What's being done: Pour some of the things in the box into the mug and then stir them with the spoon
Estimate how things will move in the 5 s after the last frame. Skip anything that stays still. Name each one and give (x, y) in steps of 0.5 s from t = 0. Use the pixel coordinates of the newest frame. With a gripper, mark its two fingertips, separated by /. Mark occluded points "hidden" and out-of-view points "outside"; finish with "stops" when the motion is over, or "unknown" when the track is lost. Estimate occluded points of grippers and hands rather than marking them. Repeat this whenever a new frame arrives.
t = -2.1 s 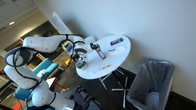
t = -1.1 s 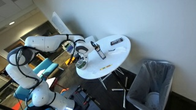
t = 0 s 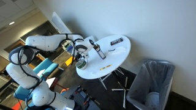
white plastic spoon: (78, 61) (79, 61) (79, 61) (79, 60) (80, 60) (79, 58) (78, 57) (78, 58) (79, 60) stops
gripper: (75, 61)/(75, 61) (73, 61)/(73, 61) (73, 61)/(73, 61) (75, 60)/(75, 60) (75, 60)/(75, 60) (73, 59)/(73, 59) (70, 58)/(70, 58) (71, 58)/(71, 58) (73, 59)/(73, 59) (75, 60)/(75, 60) (75, 60)/(75, 59)

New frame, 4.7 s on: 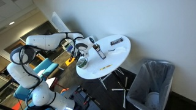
white plastic spoon: (79, 60) (79, 60) (79, 60) (79, 61) (79, 61) (79, 61) (80, 61) (80, 61) (80, 59) (80, 57) (81, 56)
gripper: (75, 60)/(75, 60) (75, 59)/(75, 59) (75, 60)/(76, 59) (76, 60)/(76, 60) (76, 60)/(76, 60) (76, 60)/(76, 60) (77, 57)/(77, 57) (78, 56)/(78, 56) (78, 55)/(78, 55) (78, 55)/(78, 55) (79, 54)/(79, 54)

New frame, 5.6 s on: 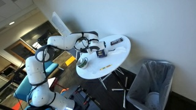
white plastic spoon: (81, 56) (80, 55) (79, 58) (78, 60) (78, 61) (78, 61) (78, 61) (78, 60) (78, 59) (76, 55) (76, 54)
gripper: (79, 52)/(79, 52) (78, 52)/(79, 52) (75, 55)/(75, 55) (73, 58)/(73, 58) (74, 59)/(74, 59) (76, 59)/(76, 59) (75, 59)/(75, 59) (74, 60)/(74, 59) (70, 57)/(70, 57) (68, 55)/(68, 55) (72, 55)/(72, 55)

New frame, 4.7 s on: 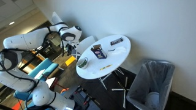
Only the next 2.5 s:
white plastic spoon: (76, 54) (77, 54) (77, 54) (80, 56) (81, 57) (82, 57)
gripper: (68, 55)/(68, 55) (74, 54)/(74, 54) (81, 53)/(81, 53) (87, 56)/(87, 55) (89, 57)/(88, 56) (88, 56)/(86, 52)

